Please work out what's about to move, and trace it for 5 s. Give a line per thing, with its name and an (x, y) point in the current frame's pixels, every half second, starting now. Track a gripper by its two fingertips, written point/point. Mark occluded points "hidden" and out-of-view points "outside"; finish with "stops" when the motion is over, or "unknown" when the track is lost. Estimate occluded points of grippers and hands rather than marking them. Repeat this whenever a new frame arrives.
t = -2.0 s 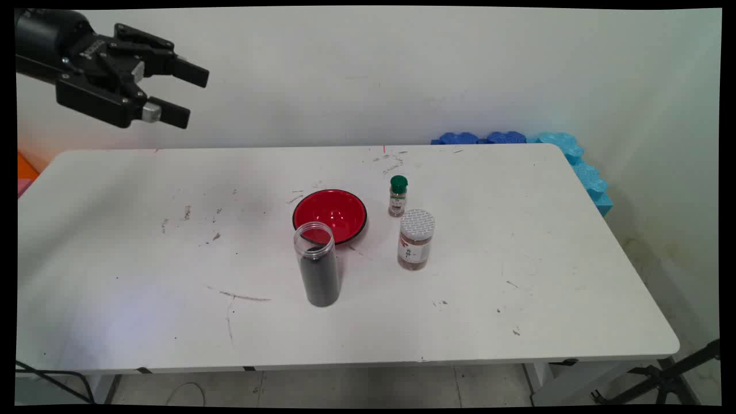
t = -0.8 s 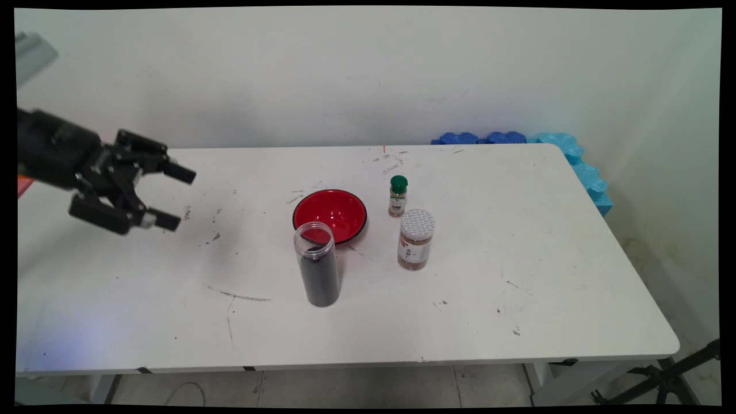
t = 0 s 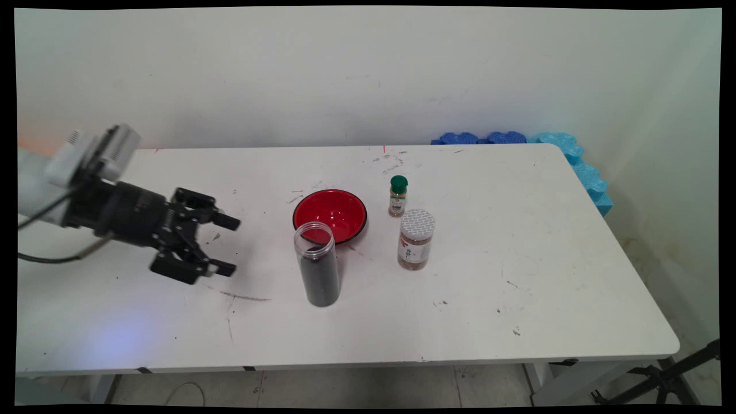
clear jar of black grains: (319, 266) (319, 266) (319, 266) (319, 266) (316, 267) (305, 263) (297, 246) (302, 224) (313, 203) (320, 193) (324, 196)
black grains: (320, 276) (320, 276) (320, 276) (320, 276) (317, 279) (307, 275) (300, 261) (306, 242) (317, 223) (325, 213) (329, 213)
black two-finger gripper: (239, 224)/(233, 270) (278, 232)/(278, 276) (302, 234)/(306, 276) (316, 236)/(322, 277) (317, 242)/(323, 275) (305, 237)/(312, 272) (295, 219)/(301, 258) (301, 198)/(309, 232) (313, 184)/(321, 200) (321, 180)/(329, 181) (322, 188)/(332, 177)

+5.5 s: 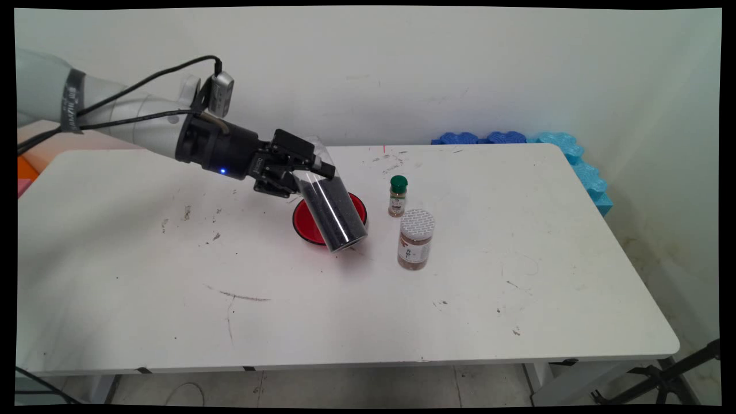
clear jar of black grains: (328, 199) (334, 202) (346, 204) (356, 196) (359, 187) (361, 180) stops
black grains: (333, 213) (342, 214) (353, 210) (362, 201) (365, 192) (364, 185) (362, 186) (360, 188) (358, 191) stops
black two-finger gripper: (322, 194)/(335, 173) (322, 200)/(340, 175) (328, 204)/(347, 173) (335, 199)/(355, 165) (336, 197)/(355, 160) stops

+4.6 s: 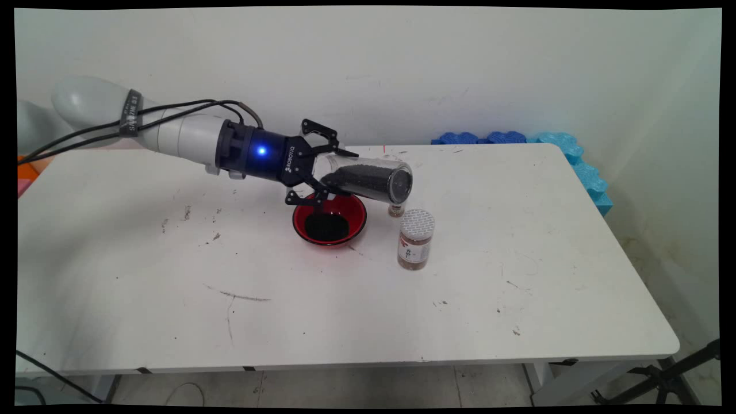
clear jar of black grains: (366, 178) (366, 179) (365, 181) (363, 186) (361, 189) (351, 186) (341, 183) (332, 171) (326, 167) (323, 168) (320, 174)
black grains: (357, 194) (357, 196) (356, 197) (355, 200) (353, 202) (346, 202) (339, 202) (333, 197) (331, 198) (329, 203) (328, 209)
black two-finger gripper: (340, 195)/(359, 156) (340, 195)/(360, 156) (340, 196)/(359, 158) (340, 196)/(359, 159) (338, 194)/(359, 159) (335, 188)/(353, 157) (332, 181)/(347, 155) (327, 163)/(341, 149) (324, 151)/(334, 155) (322, 146)/(329, 169) (318, 145)/(323, 185)

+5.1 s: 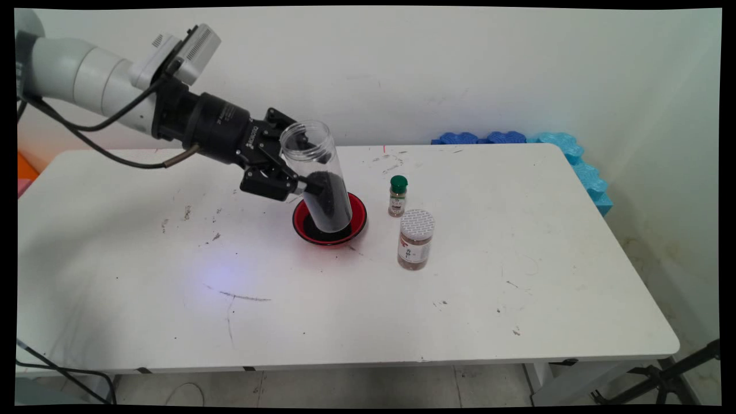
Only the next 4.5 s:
clear jar of black grains: (320, 176) (321, 204) (326, 226) (331, 243) (335, 255) (336, 260) (337, 265) (337, 268) stops
black grains: (328, 210) (328, 227) (329, 241) (331, 251) (334, 259) (335, 262) (335, 265) stops
black two-finger gripper: (317, 145)/(322, 190) (318, 174)/(324, 219) (324, 198)/(330, 240) (329, 216)/(337, 255) (333, 229)/(342, 267) (333, 234)/(343, 272) (334, 239)/(345, 276) (334, 242)/(345, 280) stops

